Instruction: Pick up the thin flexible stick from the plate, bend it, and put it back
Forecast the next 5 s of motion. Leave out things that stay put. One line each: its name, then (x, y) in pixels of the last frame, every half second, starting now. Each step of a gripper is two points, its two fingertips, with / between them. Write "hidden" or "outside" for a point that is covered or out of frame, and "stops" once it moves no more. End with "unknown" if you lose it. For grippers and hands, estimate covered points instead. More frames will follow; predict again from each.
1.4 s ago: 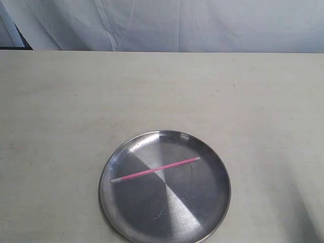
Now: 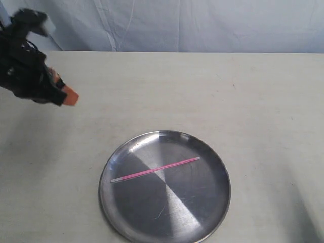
pink glow stick: (155, 170) (155, 170) (155, 170) (155, 170) (154, 163) (156, 152) (168, 132) (177, 121) (195, 107) (219, 118) (230, 125)
robot's left gripper: (76, 98)/(77, 99) (129, 145)/(135, 160) (124, 167)/(129, 183) (124, 179)/(128, 188) (122, 183)/(122, 184) (125, 169)/(125, 171) (136, 152)/(137, 154) (144, 146)/(145, 147) (158, 139)/(159, 141) (174, 152)/(175, 154) (186, 159)/(187, 162)
robot's right gripper: outside outside outside outside outside outside outside outside (272, 59)/(272, 86) (254, 64)/(255, 90) (250, 80)/(251, 88)

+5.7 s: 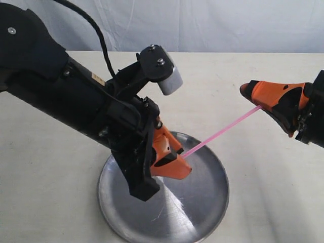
pink glow stick: (229, 127) (228, 125) (235, 126) (244, 129) (253, 110) (248, 111) (217, 156) (219, 159) (222, 151) (218, 151) (221, 143)
robot's left gripper: (182, 156)/(189, 177) (186, 164)/(187, 167) (199, 169)/(200, 172) (221, 162)/(222, 166) (249, 134)/(250, 137) (249, 96)/(251, 99) (242, 90)/(242, 90) (224, 126)/(225, 126) (190, 165)/(209, 190) (191, 183)/(206, 202) (203, 175)/(203, 177)
robot's right gripper: (250, 85)/(250, 86) (247, 84)/(247, 85) (248, 85)/(248, 85) (251, 91)/(251, 92) (244, 97)/(245, 98) (232, 111)/(232, 111) (225, 113)/(225, 113) (228, 114)/(229, 115) (233, 105)/(233, 105) (226, 105)/(226, 105) (229, 105)/(230, 106)

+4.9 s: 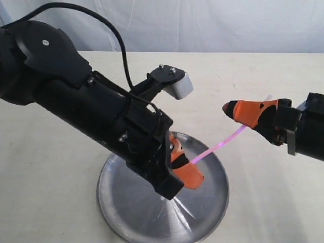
pink glow stick: (219, 145) (230, 132) (229, 140) (224, 142) (223, 143) (223, 143) (223, 144) (222, 144) (221, 146) (221, 147) (221, 140)
robot's left gripper: (200, 183)/(201, 184) (217, 160)/(218, 161) (224, 146)/(225, 147) (224, 138)/(225, 139) (224, 137)/(225, 138) (224, 137)/(225, 138) (223, 139)/(224, 140) (222, 145)/(223, 146) (222, 150)/(223, 152) (221, 153)/(222, 154) (224, 142)/(225, 144)
robot's right gripper: (228, 107)/(229, 107) (233, 101)/(233, 101) (228, 121)/(229, 121) (205, 141)/(206, 140) (204, 142)/(205, 141) (204, 143)/(205, 142) (204, 143)/(204, 142) (202, 145)/(203, 144) (200, 147)/(201, 145) (199, 147)/(199, 146) (198, 137)/(199, 136)

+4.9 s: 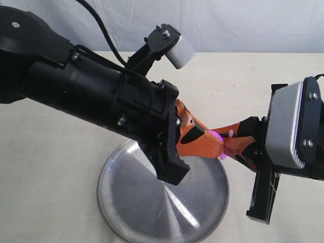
pink glow stick: (221, 143) (219, 126) (217, 109) (213, 93) (203, 87) (196, 92) (195, 116) (182, 152) (167, 162) (162, 169) (161, 169)
robot's left gripper: (223, 147)/(224, 148) (230, 119)/(231, 120) (230, 101)/(231, 102) (210, 79)/(211, 79) (202, 77)/(203, 78) (165, 67)/(189, 78) (88, 91)/(111, 102) (53, 90)/(55, 91) (53, 90)/(54, 90) (53, 90)/(54, 90) (57, 63)/(57, 63)
robot's right gripper: (198, 140)/(199, 139) (199, 115)/(199, 114) (210, 103)/(211, 102) (213, 93)/(214, 93) (212, 90)/(213, 89) (202, 92)/(203, 91) (210, 95)/(211, 94) (187, 141)/(188, 141) (169, 149)/(177, 148) (171, 144)/(193, 139) (201, 105)/(208, 102)

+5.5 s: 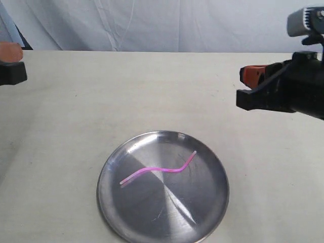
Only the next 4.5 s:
robot's left gripper: (17, 50)/(18, 50) (12, 72)/(12, 72) (12, 72)/(12, 72) (12, 72)/(12, 72) (12, 72)/(12, 72) (12, 72)/(12, 72) outside outside outside outside
robot's right gripper: (240, 72)/(241, 71) (263, 63)/(264, 63) outside outside outside outside stops

